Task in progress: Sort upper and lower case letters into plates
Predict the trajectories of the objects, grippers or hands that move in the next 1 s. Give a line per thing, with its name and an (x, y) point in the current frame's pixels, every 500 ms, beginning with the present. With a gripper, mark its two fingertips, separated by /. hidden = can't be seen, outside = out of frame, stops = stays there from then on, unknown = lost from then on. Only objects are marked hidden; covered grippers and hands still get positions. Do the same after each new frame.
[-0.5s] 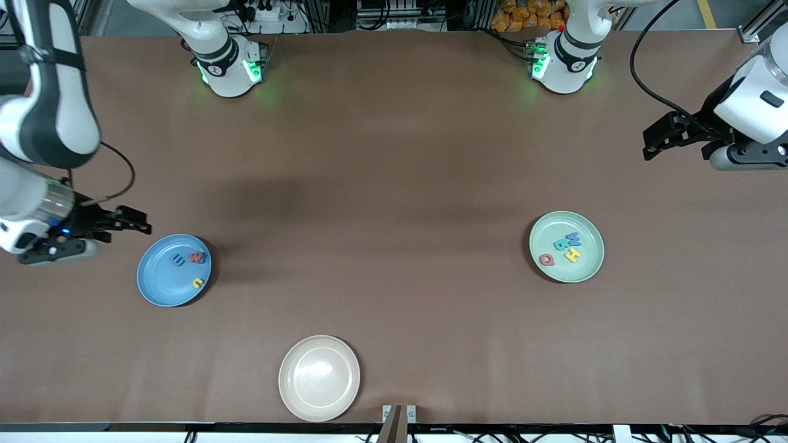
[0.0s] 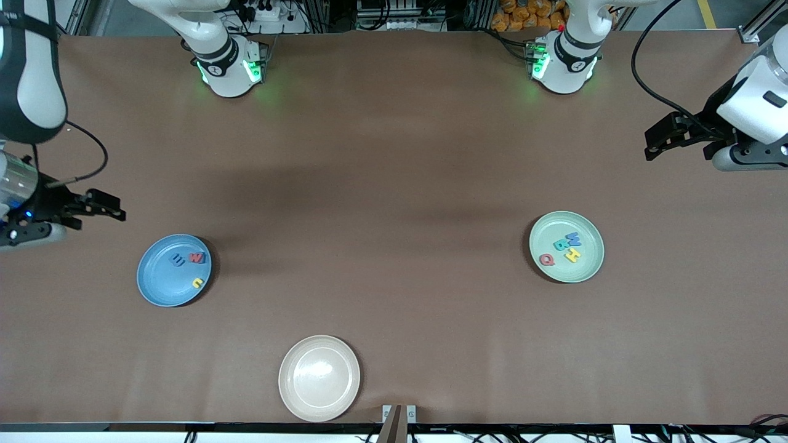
robot's right gripper: (84, 226)/(124, 218) (66, 199)/(112, 193) (54, 172)/(105, 165)

